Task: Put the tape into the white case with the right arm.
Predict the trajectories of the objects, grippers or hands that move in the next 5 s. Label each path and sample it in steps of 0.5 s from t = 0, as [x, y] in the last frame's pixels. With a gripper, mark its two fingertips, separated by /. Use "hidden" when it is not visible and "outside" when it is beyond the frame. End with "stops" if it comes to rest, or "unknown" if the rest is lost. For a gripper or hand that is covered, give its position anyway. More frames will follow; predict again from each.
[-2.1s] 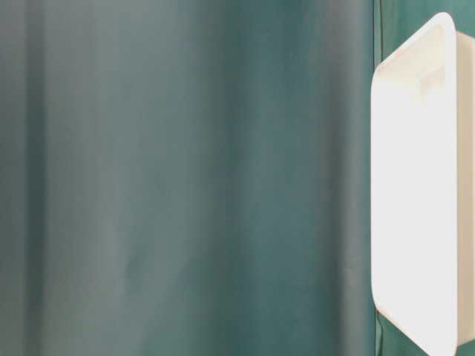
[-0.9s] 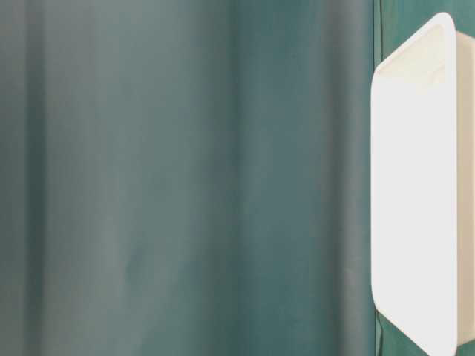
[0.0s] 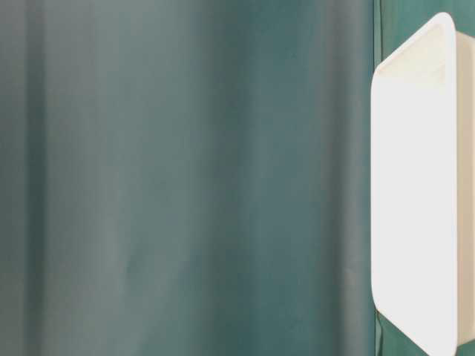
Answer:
robot's right gripper: outside outside [408, 20]/[371, 88] outside/[431, 268] outside outside outside outside outside outside outside

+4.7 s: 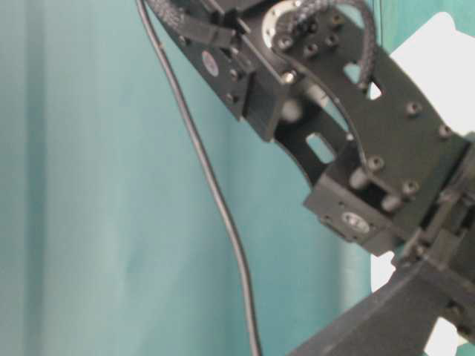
red tape roll: hidden hidden hidden [399, 320] [366, 280] [351, 262] [402, 259] [417, 257] stops
robot's right gripper: outside outside outside [399, 344]/[394, 339] [343, 271]/[341, 267] [336, 254]/[334, 250] [346, 274]/[327, 245] [351, 245]/[331, 221] [355, 128]/[334, 119] outside/[327, 9] outside

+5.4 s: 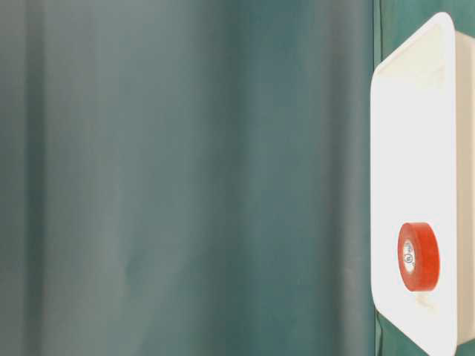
robot's right gripper: outside outside outside [438, 54]/[398, 84] [470, 172]/[423, 180] outside/[454, 166] outside/[458, 168] outside outside outside [469, 169]/[462, 170]

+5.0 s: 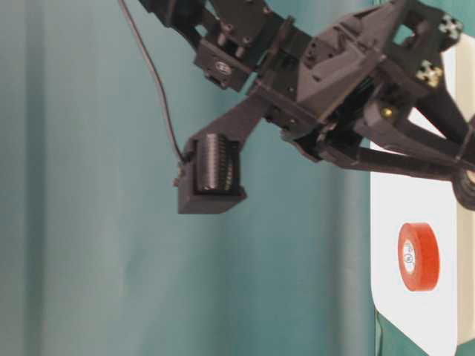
black tape roll: [474, 165] [463, 163] [419, 174] [389, 183] [415, 184] [435, 185] stops
robot's right gripper: [470, 169]/[464, 170] [460, 171]/[454, 172] [396, 190]/[392, 189] [369, 182]/[366, 180] [375, 185]/[362, 175] [389, 174]/[368, 160] [377, 73]/[357, 70] outside outside outside outside

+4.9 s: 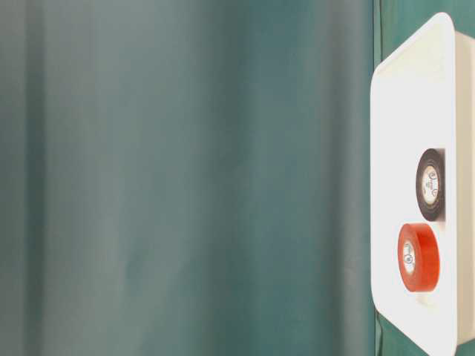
white tape roll: hidden hidden hidden hidden hidden hidden hidden hidden hidden [393, 96] [379, 111]
robot's right gripper: outside outside outside/[454, 66] outside outside outside outside outside [436, 77]/[430, 80] [368, 97]/[365, 96] [359, 113]/[357, 111]

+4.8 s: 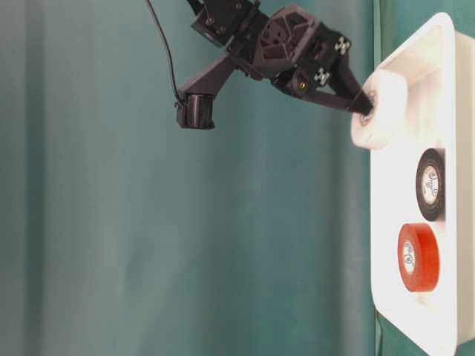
white tape roll: [379, 110] [379, 113] [394, 114] [408, 114] [419, 115] stops
robot's right gripper: [361, 110]/[358, 109] [362, 112]/[360, 110] [375, 116]/[355, 99] [377, 71]/[356, 59] outside outside outside outside outside outside [419, 78]/[386, 98]

